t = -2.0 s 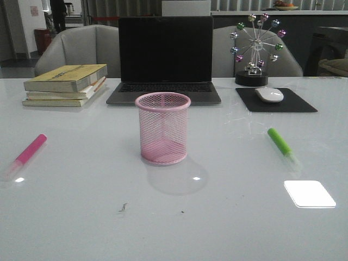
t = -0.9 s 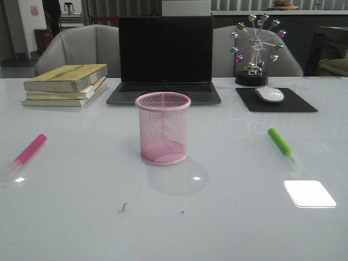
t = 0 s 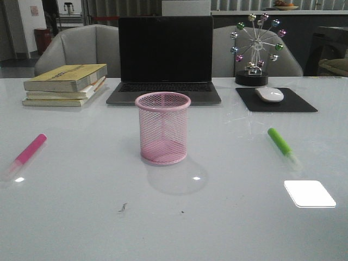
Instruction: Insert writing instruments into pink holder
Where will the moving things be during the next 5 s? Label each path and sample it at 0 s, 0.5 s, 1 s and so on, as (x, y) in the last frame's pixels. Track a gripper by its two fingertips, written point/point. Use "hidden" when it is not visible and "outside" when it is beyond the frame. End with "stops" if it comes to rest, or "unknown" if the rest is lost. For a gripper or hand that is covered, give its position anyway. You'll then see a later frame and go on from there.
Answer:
green highlighter pen: (284, 149) (284, 149) (284, 149) (284, 149) (284, 149) (284, 149) (284, 149) (287, 149) (291, 148) (264, 121) (189, 29)
robot's right gripper: outside outside outside outside outside (329, 57)/outside (279, 101)/(307, 100) (276, 143)/(303, 143) (280, 150)/(296, 150) (254, 123)/(268, 122) (175, 24)/(189, 25)

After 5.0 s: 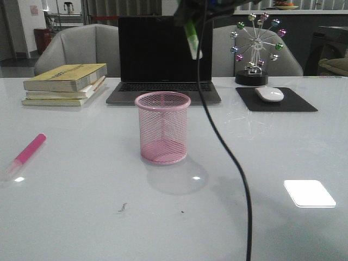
green highlighter pen: (189, 28) (181, 62) (174, 97) (166, 118) (163, 119) stops
robot's left gripper: outside outside outside outside outside outside outside outside/(10, 41) (15, 93)/(38, 94) (19, 135)/(41, 135) (18, 148)/(41, 149)
robot's right gripper: (178, 24)/(192, 25) (145, 68)/(160, 68) (144, 82)/(159, 81) (162, 22)/(189, 19) outside outside outside stops

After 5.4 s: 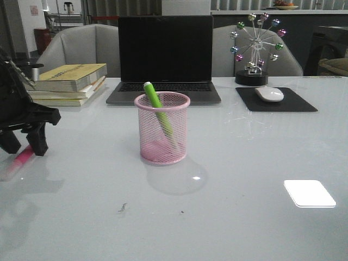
pink highlighter pen: (24, 157) (20, 156) (21, 155) (49, 122) (110, 51) (163, 43) (171, 68) (168, 69) (176, 102) (166, 123) (166, 123)
robot's left gripper: (19, 154)/(41, 155) (25, 157)/(39, 157) (25, 158)/(37, 158) (59, 118)/(69, 119) (123, 30)/(133, 30) (180, 20)/(192, 17) (174, 46)/(185, 43) (169, 56)/(180, 54) (175, 51)/(193, 47) outside outside

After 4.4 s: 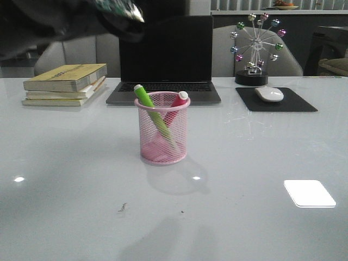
robot's left gripper: (142, 2)/(162, 1) outside outside outside outside outside stops

